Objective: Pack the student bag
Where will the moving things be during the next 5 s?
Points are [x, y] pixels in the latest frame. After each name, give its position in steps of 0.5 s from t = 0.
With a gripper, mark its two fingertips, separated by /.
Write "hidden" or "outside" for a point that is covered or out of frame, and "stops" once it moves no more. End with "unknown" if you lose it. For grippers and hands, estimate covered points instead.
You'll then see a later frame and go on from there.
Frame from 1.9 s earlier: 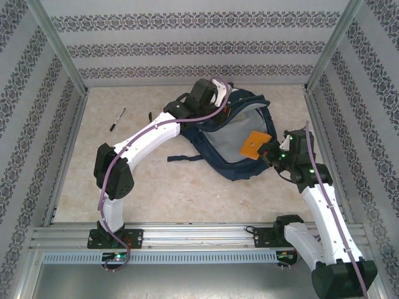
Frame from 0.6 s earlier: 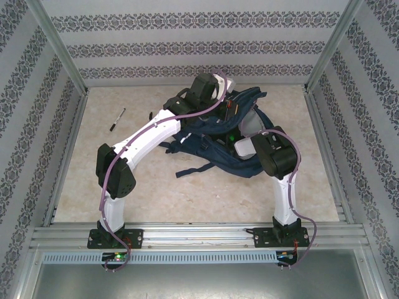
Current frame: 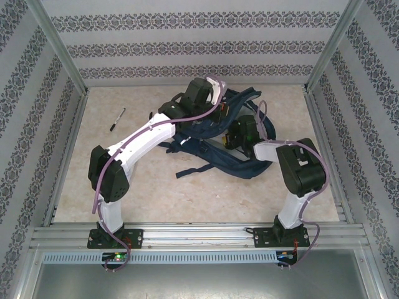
clear plastic stationery pack: [125, 166] [125, 166] [125, 166] [125, 166] [136, 180] [144, 192] [148, 195] [145, 194] [195, 137] [270, 129] [287, 137]
left gripper: [226, 116]/[228, 113] [221, 125]/[223, 121] [179, 145]/[182, 140] [136, 166]/[141, 160] [145, 182]/[150, 177] [143, 193]/[148, 186] [136, 200]/[140, 195] [135, 201]/[138, 196] [166, 157]/[166, 151] [221, 157]/[227, 150] [239, 158]/[245, 153]
right gripper: [223, 143]/[224, 129] [241, 153]/[236, 135] [210, 159]/[206, 147] [180, 166]/[177, 158] [174, 166]/[173, 159] [164, 172]/[162, 165] [155, 183]/[148, 177] [152, 190]/[148, 187] [200, 141]/[199, 138] [264, 142]/[265, 140] [278, 151]/[279, 149]

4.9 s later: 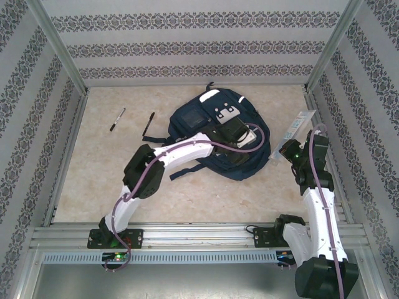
navy blue backpack: [219, 133] [221, 133] [224, 135] [227, 133] [230, 133] [232, 134] [230, 133] [229, 132] [229, 132] [229, 133] [225, 139]
clear plastic stationery pack: [292, 136] [270, 141] [240, 143] hidden hidden [229, 135] hidden hidden hidden hidden hidden
left gripper: [239, 163]/[246, 157] [237, 139]/[239, 137] [239, 119]/[242, 116] [242, 117]/[244, 114] [242, 116]/[244, 112] [240, 114]/[242, 111] [239, 113]/[241, 110] [231, 119]/[233, 116] [218, 130]/[220, 127] [205, 140]/[208, 138] [203, 165]/[205, 163]
right gripper: [281, 152]/[281, 149] [269, 149]/[269, 147] [241, 147]/[239, 143] [238, 140]/[237, 136] [236, 135]/[236, 131] [235, 135]/[237, 127] [229, 137]/[231, 130] [231, 139]/[232, 135] [242, 143]/[243, 139] [252, 147]/[253, 143] [254, 142]/[255, 139]

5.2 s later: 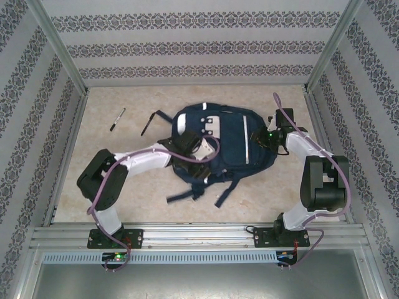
navy blue backpack: [223, 143] [198, 159] [198, 159] [198, 158] [199, 157] [198, 155] [196, 154] [193, 155] [192, 157] [193, 159] [198, 163]
left gripper: [203, 176]/[205, 174] [196, 184]/[204, 177] [194, 192]/[201, 181] [192, 193]/[198, 181] [191, 190]/[195, 184] [188, 185]/[190, 182] [190, 184]/[190, 173] [197, 185]/[197, 165] [207, 180]/[209, 171] [198, 182]/[199, 180] [193, 189]/[195, 186]
right gripper: [254, 139]/[255, 136] [227, 141]/[228, 136] [224, 158]/[224, 151] [215, 174]/[215, 168] [209, 181]/[209, 177] [217, 175]/[217, 172] [222, 173]/[222, 170] [219, 176]/[220, 173] [220, 174]/[220, 171] [238, 166]/[238, 163] [251, 163]/[250, 160]

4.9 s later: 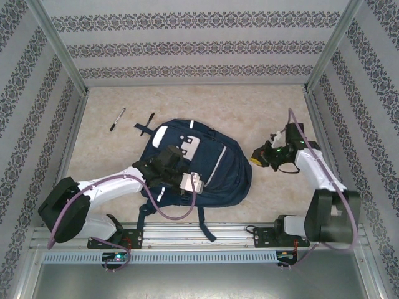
navy blue backpack: [196, 164] [202, 161] [204, 159] [204, 158] [203, 157] [207, 154] [214, 150] [212, 150] [209, 150] [207, 150] [210, 153]
left gripper: [191, 191]/[193, 189] [204, 182]/[205, 177] [208, 178]/[208, 171] [207, 176]/[207, 170] [205, 177]/[206, 171] [205, 170]/[205, 162] [205, 158]/[204, 148] [205, 163]/[204, 155] [204, 168]/[204, 162] [203, 173]/[204, 169] [200, 174]/[200, 171]
right gripper: [251, 161]/[251, 158] [248, 173]/[247, 168] [244, 174]/[243, 170] [241, 173]/[241, 169] [239, 171]/[239, 168] [245, 169]/[245, 166] [256, 166]/[256, 163] [248, 168]/[248, 165] [241, 170]/[241, 167] [234, 173]/[234, 169] [231, 178]/[231, 175]

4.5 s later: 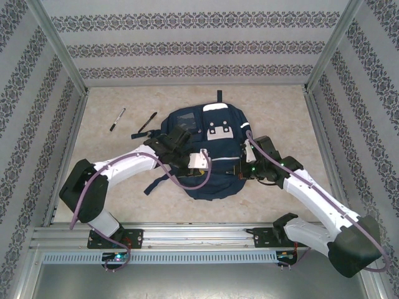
navy blue backpack: [207, 150] [210, 153] [212, 156] [213, 158] [214, 158] [214, 158] [214, 158] [213, 157] stops
left gripper: [203, 173]/[204, 169] [200, 174]/[200, 171] [196, 175]/[197, 172] [195, 175]/[196, 173] [195, 175]/[196, 173] [195, 175]/[196, 173] [195, 175]/[196, 173] [191, 178]/[195, 166] [192, 181]/[197, 163] [200, 181]/[203, 169] [200, 176]/[202, 171]
right gripper: [234, 173]/[234, 169] [231, 178]/[231, 175] [228, 183]/[228, 180] [226, 186]/[226, 183] [223, 187]/[223, 184] [221, 187]/[221, 185] [223, 188]/[223, 186] [220, 188]/[220, 185] [215, 186]/[214, 182] [221, 179]/[220, 176] [240, 170]/[240, 166]

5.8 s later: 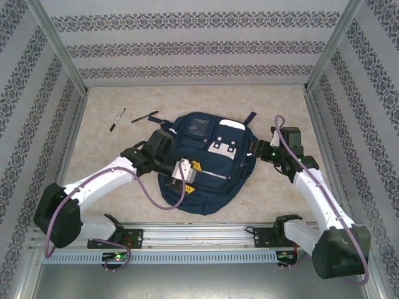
navy blue backpack: [208, 162] [208, 162] [208, 162] [219, 158] [226, 155] [226, 155] [226, 155] [221, 155] [215, 157] [215, 160] [217, 161]
left gripper: [193, 191]/[201, 170] [185, 190]/[189, 178] [177, 189]/[178, 186] [189, 155]/[189, 152] [203, 161]/[204, 156] [209, 179]/[209, 175] [209, 180]/[209, 177] [211, 174]/[211, 171] [204, 171]/[203, 168] [192, 172]/[192, 169] [188, 176]/[189, 170]
right gripper: [251, 151]/[251, 147] [239, 159]/[239, 155] [228, 168]/[228, 164] [226, 171]/[226, 168] [224, 169]/[223, 165] [225, 179]/[223, 170] [219, 182]/[218, 175] [216, 173]/[215, 169] [210, 170]/[210, 167] [208, 173]/[208, 170] [209, 175]/[209, 172]

